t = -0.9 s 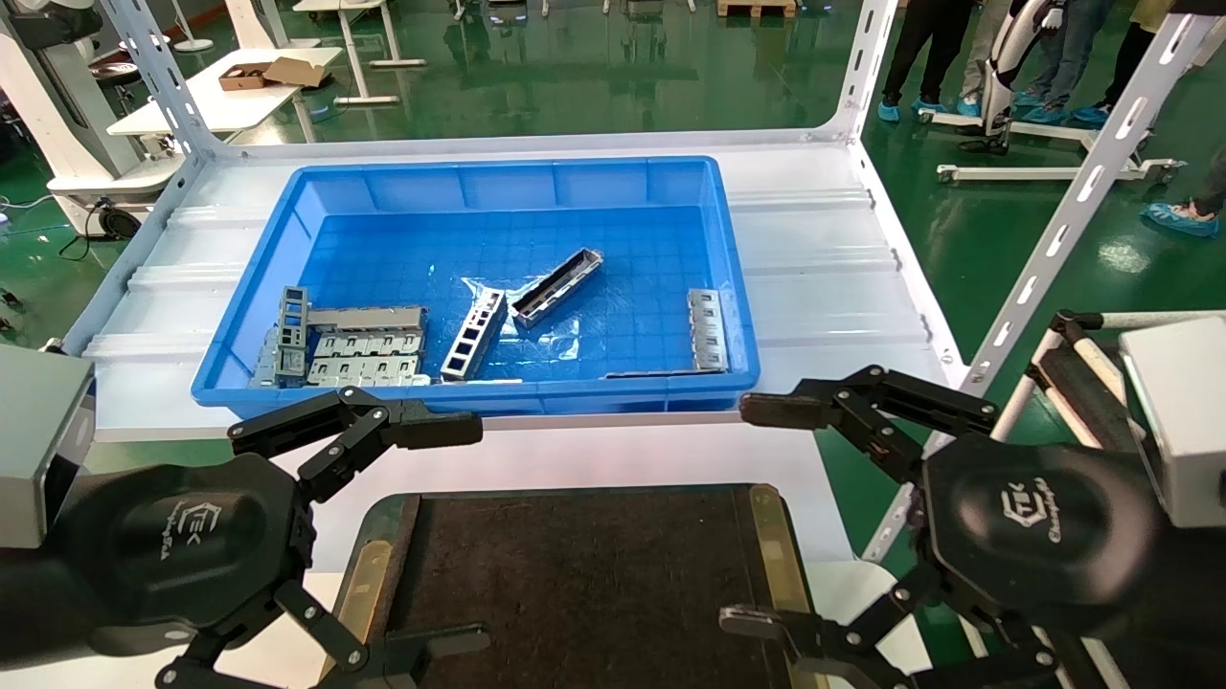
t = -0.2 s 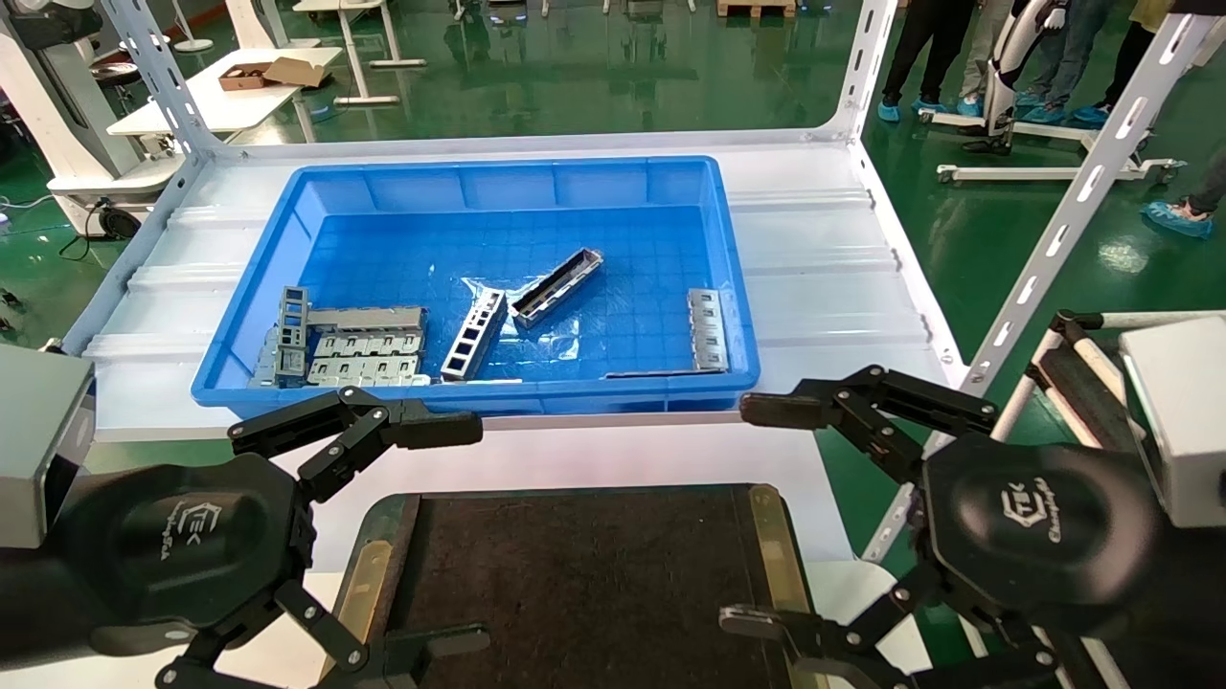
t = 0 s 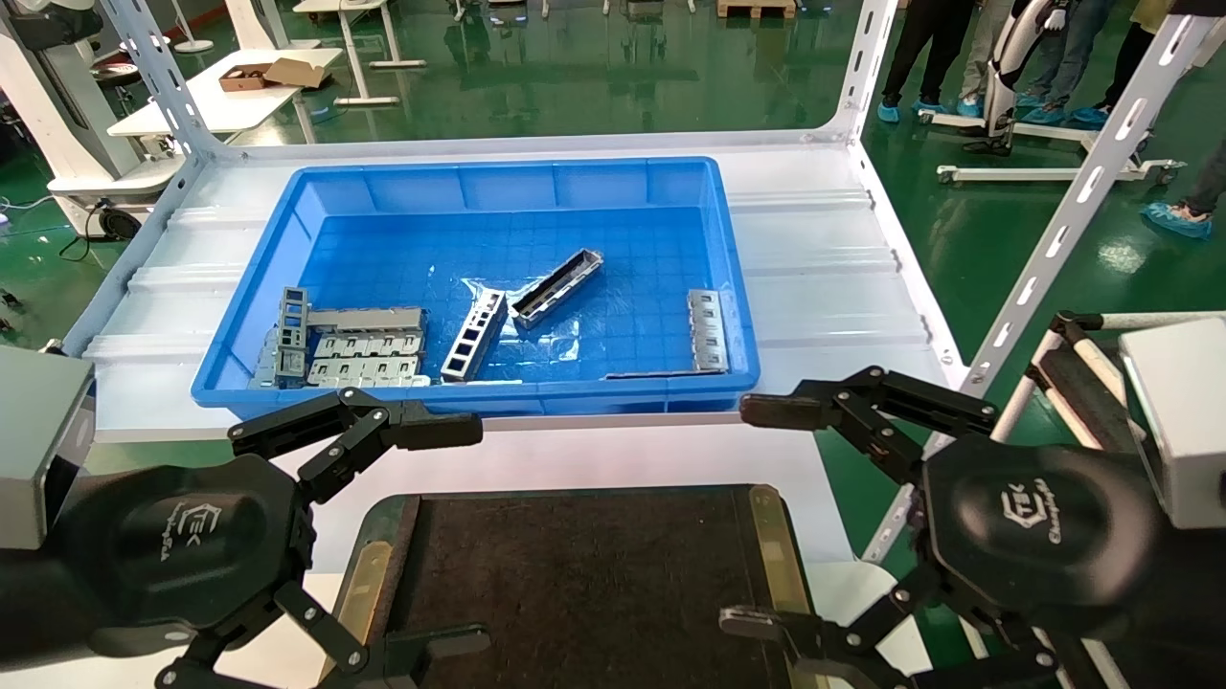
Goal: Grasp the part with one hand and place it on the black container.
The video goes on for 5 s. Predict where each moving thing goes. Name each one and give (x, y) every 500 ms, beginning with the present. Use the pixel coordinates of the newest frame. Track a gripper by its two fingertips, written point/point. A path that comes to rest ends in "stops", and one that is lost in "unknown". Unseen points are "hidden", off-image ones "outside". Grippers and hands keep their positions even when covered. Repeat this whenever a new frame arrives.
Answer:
long metal bracket: (557, 287) (557, 287) (557, 287) (557, 287) (557, 287) (559, 287) (566, 234) (574, 324) (581, 437) (589, 549) (578, 554)
robot's left gripper: (470, 599)/(466, 438) (527, 471)/(500, 363) (566, 310)/(521, 253) (570, 305)/(522, 262) (569, 311)/(524, 273) (562, 306)/(533, 284) (562, 254)/(547, 244) (594, 252)/(584, 237) (590, 545)/(584, 522) (587, 581)/(575, 571) (581, 552)/(568, 549)
robot's right gripper: (802, 600)/(805, 436) (802, 600)/(805, 436) (802, 600)/(805, 436) (802, 600)/(805, 436) (795, 590)/(799, 442) (778, 557)/(782, 463) (770, 522)/(771, 491) (769, 510)/(769, 502) stops

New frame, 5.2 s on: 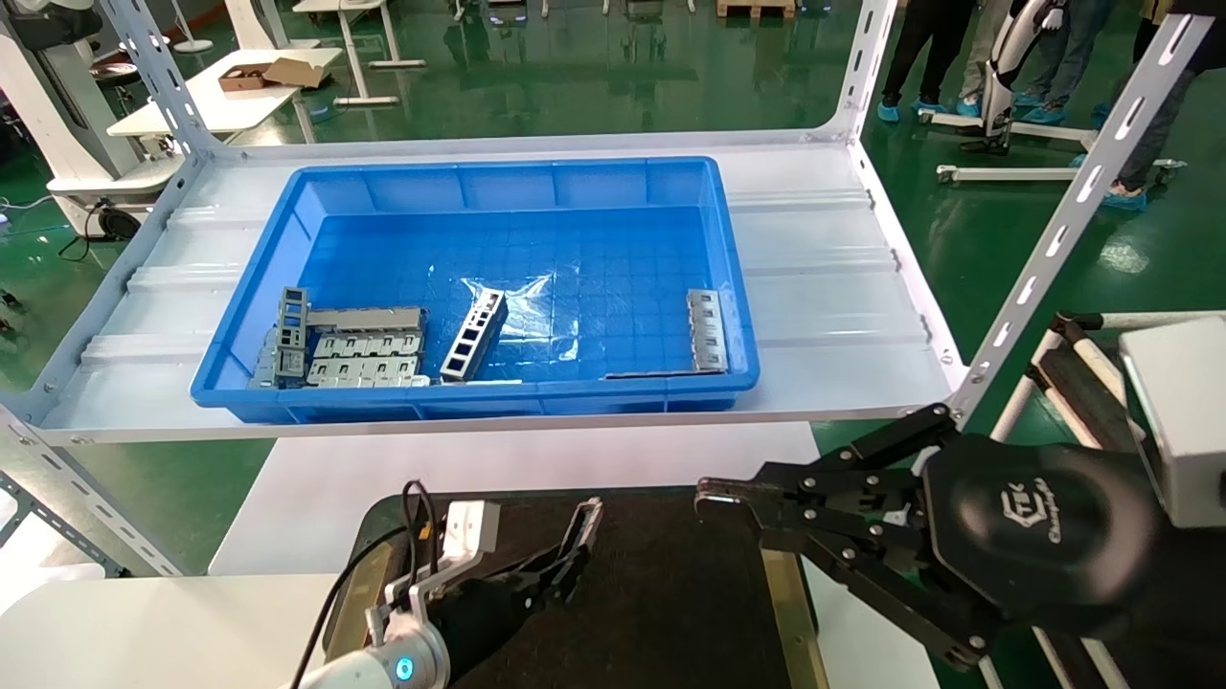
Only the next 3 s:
long metal bracket: (573, 549) (567, 570) (567, 578) stops
robot's left gripper: (574, 558)/(561, 556) (566, 577)/(552, 577) (568, 588)/(552, 588) (564, 584)/(534, 579) (539, 595)/(491, 568) (548, 601)/(502, 548) (539, 582)/(499, 511)
robot's right gripper: (769, 510)/(769, 502) (769, 510)/(769, 502) (769, 514)/(770, 498) (772, 537)/(775, 478) (787, 577)/(791, 450) (800, 597)/(803, 437) (802, 600)/(805, 436)

